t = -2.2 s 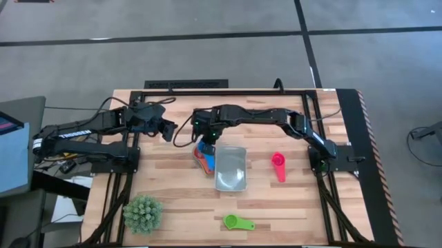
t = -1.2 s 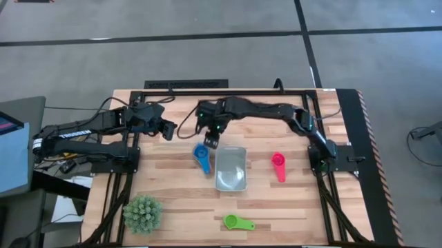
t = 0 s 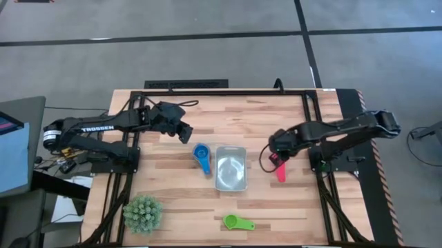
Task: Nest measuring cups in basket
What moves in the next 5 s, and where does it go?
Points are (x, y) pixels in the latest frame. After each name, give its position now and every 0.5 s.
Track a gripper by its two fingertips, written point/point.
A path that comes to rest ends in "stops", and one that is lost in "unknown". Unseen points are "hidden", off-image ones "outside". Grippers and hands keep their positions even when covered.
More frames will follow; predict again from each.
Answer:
pink measuring cup: (279, 166) (279, 166) (267, 162) (242, 149) (210, 146) (203, 151) (203, 158) stops
robot's left gripper: (191, 125)/(193, 128) (190, 125)/(192, 127) (189, 128)/(192, 131) (180, 122)/(183, 125) (174, 124)/(177, 127) (173, 125)/(176, 128) (172, 125)/(175, 128) (172, 126)/(175, 128) (172, 126)/(175, 128) (174, 129)/(178, 132) (184, 135)/(192, 140)
robot's right gripper: (279, 156)/(283, 153) (281, 158)/(287, 155) (268, 154)/(268, 153) (246, 137)/(246, 137) (208, 135)/(208, 135) (199, 144)/(199, 144) (201, 150)/(202, 149) (200, 151)/(203, 147) (202, 149)/(205, 145) (208, 137)/(210, 132) (227, 120)/(231, 112)

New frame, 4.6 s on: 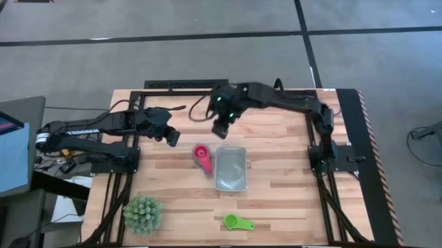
blue measuring cup: (202, 157) (202, 157) (204, 158) (211, 159) (203, 157) (207, 155) (226, 157) (233, 157) (209, 160) (196, 173) (194, 178)
orange-red measuring cup: (202, 158) (202, 158) (204, 159) (211, 161) (204, 158) (208, 156) (227, 158) (234, 158) (210, 161) (197, 174) (195, 178)
pink measuring cup: (202, 158) (202, 158) (204, 158) (211, 159) (203, 156) (207, 154) (225, 156) (232, 156) (209, 159) (196, 173) (194, 178)
robot's left gripper: (176, 129)/(181, 133) (186, 137)/(194, 141) (195, 147)/(202, 152) (199, 153)/(202, 155) (199, 151)/(201, 153) (203, 139)/(204, 140) (229, 141)/(231, 143) (231, 144)/(233, 146) (203, 141)/(205, 143) (191, 162)/(193, 164) (188, 165)/(190, 167)
robot's right gripper: (212, 131)/(214, 125) (226, 120)/(230, 112) (228, 130)/(232, 123) (232, 119)/(236, 112) (241, 110)/(246, 102) (255, 104)/(261, 97) (272, 102)/(281, 95) (283, 105)/(292, 98) (270, 127)/(276, 119) (264, 156)/(269, 149) (247, 186)/(252, 179)

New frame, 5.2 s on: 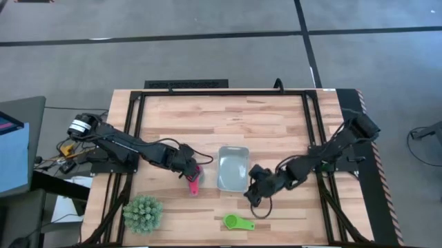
green measuring cup: (238, 223) (238, 223) (239, 222) (247, 220) (229, 199) (208, 176) (195, 162) (193, 165) (191, 175) stops
robot's left gripper: (187, 164)/(191, 167) (186, 157)/(193, 163) (186, 155)/(192, 162) (185, 157)/(191, 163) (184, 158)/(190, 164) (176, 148)/(181, 153) (173, 144)/(179, 149) stops
robot's right gripper: (244, 197)/(249, 189) (239, 219)/(243, 209) (232, 218)/(235, 209) (240, 215)/(241, 213) (225, 209)/(225, 209) (200, 162)/(200, 162) (199, 155)/(199, 155) (196, 157)/(196, 157) (193, 168)/(193, 168) (195, 169)/(196, 169) (191, 169)/(197, 168)

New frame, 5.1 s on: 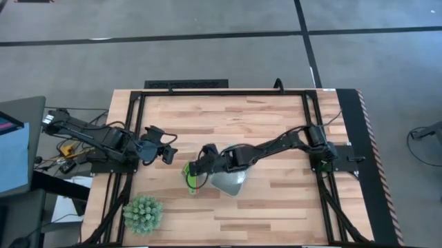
blue measuring cup: (191, 178) (193, 177) (193, 177) (193, 177) (194, 178) (197, 180) (194, 179) (195, 176) (216, 172) (232, 167) (230, 164)
orange-red measuring cup: (191, 178) (193, 178) (194, 178) (194, 178) (194, 178) (198, 181) (195, 179) (197, 177) (217, 172) (233, 168) (231, 165)
pink measuring cup: (191, 178) (193, 177) (193, 177) (193, 177) (193, 178) (197, 180) (194, 179) (195, 176) (215, 171) (231, 167) (229, 164)
green measuring cup: (191, 177) (192, 177) (192, 177) (191, 177) (192, 177) (196, 180) (193, 178) (194, 175) (214, 171) (230, 166) (228, 163)
robot's left gripper: (172, 146)/(178, 150) (178, 157)/(185, 163) (186, 163)/(193, 169) (185, 166)/(192, 170) (185, 163)/(190, 166) (189, 170)/(193, 172) (189, 166)/(191, 168) (190, 163)/(192, 164) (208, 146)/(210, 148) (236, 152)/(237, 156) (234, 158)/(235, 161)
robot's right gripper: (191, 167)/(197, 166) (212, 159)/(217, 152) (235, 140)/(239, 132) (239, 133)/(243, 127) (240, 132)/(244, 127) (241, 138)/(244, 133) (246, 135)/(248, 131) (250, 133)/(253, 129) (258, 131)/(261, 127) (265, 137)/(267, 133) (269, 142)/(272, 138)

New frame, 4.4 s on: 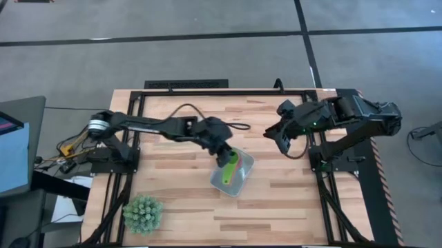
blue measuring cup: (232, 168) (230, 165) (228, 162) (223, 160) stops
orange-red measuring cup: (233, 169) (231, 166) (229, 163) (224, 161) stops
pink measuring cup: (231, 167) (230, 165) (228, 162) (223, 160) stops
green measuring cup: (230, 167) (229, 164) (227, 161) (222, 160) stops
gray rectangular basket: (232, 171) (230, 167) (228, 163) (223, 160) stops
robot's left gripper: (233, 150)/(234, 154) (235, 160)/(236, 163) (224, 148)/(227, 151) (218, 148)/(221, 150) (217, 145)/(221, 150) (219, 131)/(223, 138) (203, 128)/(204, 132) (177, 129)/(177, 129) (167, 136)/(167, 136) (170, 143)/(170, 143) (173, 145)/(173, 145)
robot's right gripper: (263, 136)/(266, 131) (269, 142)/(271, 137) (270, 143)/(273, 139) (271, 141)/(274, 137) (271, 140)/(273, 136) (260, 140)/(263, 136) (261, 152)/(261, 152) (279, 148)/(279, 148) (282, 143)/(282, 142) (280, 145)/(280, 145) (279, 144)/(279, 144)

